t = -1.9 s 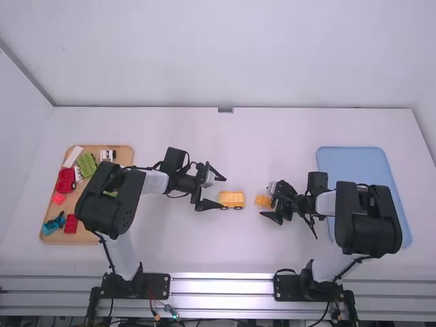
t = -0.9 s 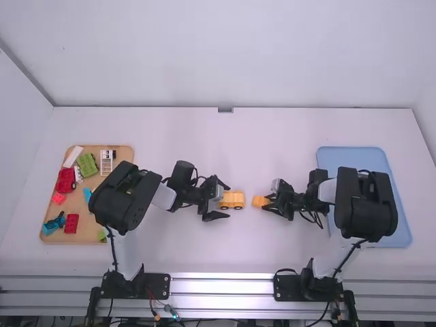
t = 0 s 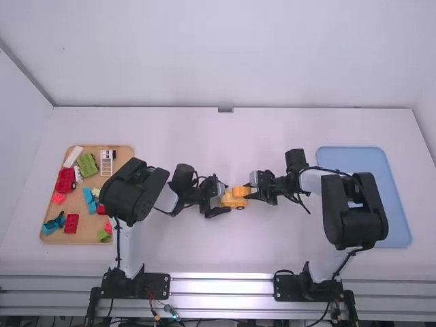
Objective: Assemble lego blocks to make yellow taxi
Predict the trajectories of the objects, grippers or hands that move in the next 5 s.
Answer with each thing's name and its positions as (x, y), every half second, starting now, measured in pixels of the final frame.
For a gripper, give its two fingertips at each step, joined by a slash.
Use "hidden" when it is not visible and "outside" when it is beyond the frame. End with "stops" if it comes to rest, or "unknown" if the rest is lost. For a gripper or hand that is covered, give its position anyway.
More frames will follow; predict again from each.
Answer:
robot's right gripper: (244, 195)/(244, 188) (244, 196)/(244, 189) (244, 196)/(243, 190) (236, 199)/(235, 192) stops

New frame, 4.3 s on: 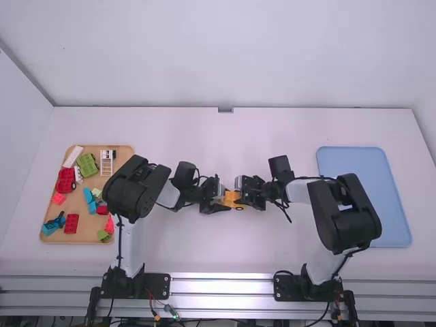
yellow wheeled car base: (232, 200) (232, 200) (233, 201) (233, 201) (234, 201) (233, 201) (237, 197) (271, 175) (329, 172) (349, 189) (347, 192)
yellow curved lego brick: (234, 196) (234, 196) (235, 196) (235, 196) (235, 197) (234, 197) (238, 193) (272, 171) (331, 169) (351, 187) (349, 190)
robot's left gripper: (230, 193)/(231, 208) (230, 193)/(231, 208) (231, 194)/(232, 208) (231, 191)/(232, 211) (226, 188)/(229, 212) (185, 145)/(198, 163) (168, 140)/(184, 152) (160, 138)/(180, 148) (158, 134)/(179, 144) (158, 134)/(178, 142) (154, 130)/(180, 137)
robot's right gripper: (235, 201)/(235, 194) (235, 201)/(235, 194) (236, 203)/(236, 193) (244, 199)/(248, 172) (244, 206)/(249, 181) (229, 213)/(231, 188) (227, 205)/(229, 193) (256, 176)/(262, 164) (333, 164)/(347, 162) (336, 180)/(362, 184) (331, 163)/(360, 167)

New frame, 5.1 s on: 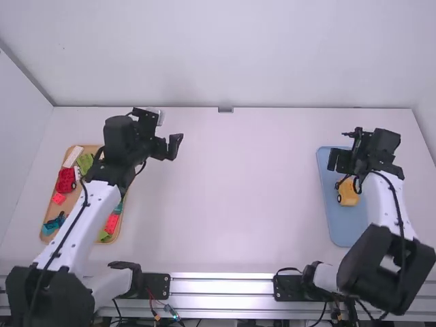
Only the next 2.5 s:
robot's left gripper: (155, 127)/(182, 136) (147, 117)/(176, 129) (126, 138)/(150, 141) (131, 171)/(141, 171) (140, 187)/(142, 187) (140, 187)/(140, 187)
robot's right gripper: (330, 157)/(360, 160) (312, 148)/(345, 144) (308, 151)/(333, 150) (316, 165)/(328, 165) (314, 183)/(316, 183) (312, 188)/(312, 188)

